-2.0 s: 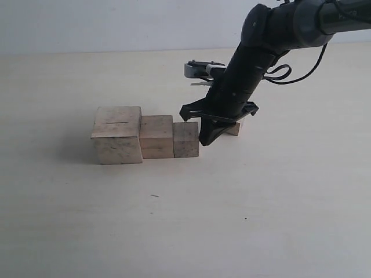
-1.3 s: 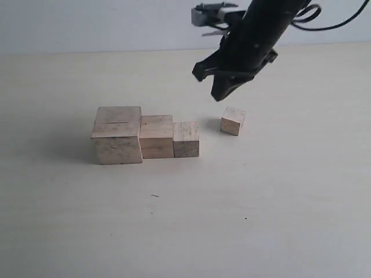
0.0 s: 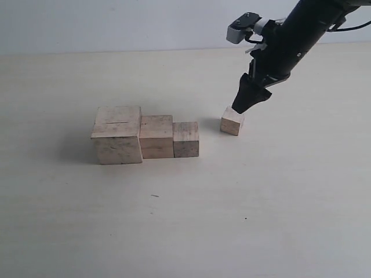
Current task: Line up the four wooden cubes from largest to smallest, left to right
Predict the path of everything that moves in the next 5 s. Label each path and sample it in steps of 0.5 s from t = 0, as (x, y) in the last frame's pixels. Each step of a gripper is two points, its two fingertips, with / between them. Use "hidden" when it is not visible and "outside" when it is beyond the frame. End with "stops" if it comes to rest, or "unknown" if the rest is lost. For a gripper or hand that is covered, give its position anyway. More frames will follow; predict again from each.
smallest wooden cube: (233, 121) (233, 121) (232, 121) (228, 135) (224, 135) (218, 107) (214, 124) (212, 137) (216, 143) stops
robot's right gripper: (236, 109)/(249, 92) (231, 116)/(243, 98) (231, 125)/(241, 111) (229, 139)/(229, 127) (233, 140)/(231, 126) (220, 117)/(218, 100) (216, 141)/(214, 125) (215, 143)/(213, 126) (213, 143)/(214, 125) (239, 131)/(254, 117) (237, 153)/(258, 144)

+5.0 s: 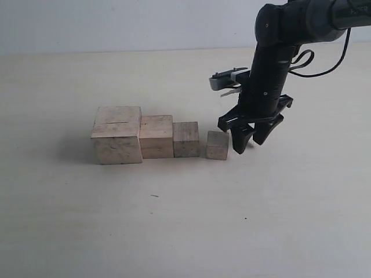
smallest wooden cube: (217, 145) (212, 144) (213, 144) (212, 142) (211, 140) (210, 140) (210, 140) (207, 140) stops
robot's right gripper: (237, 153)/(258, 144) (225, 145)/(246, 138) (231, 158)/(254, 152) (216, 157)/(239, 151) (217, 159)/(241, 153) (242, 157)/(266, 147) (230, 139)/(254, 132) (218, 139)/(243, 135) (216, 140)/(241, 137) (245, 129)/(260, 124) (239, 30)/(239, 30)

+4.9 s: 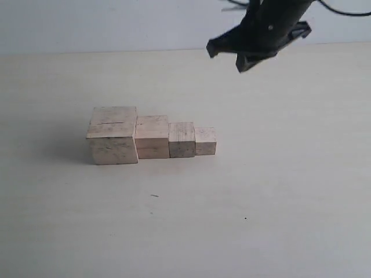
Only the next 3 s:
robot's right gripper: (239, 63)/(239, 63) outside outside outside outside outside outside

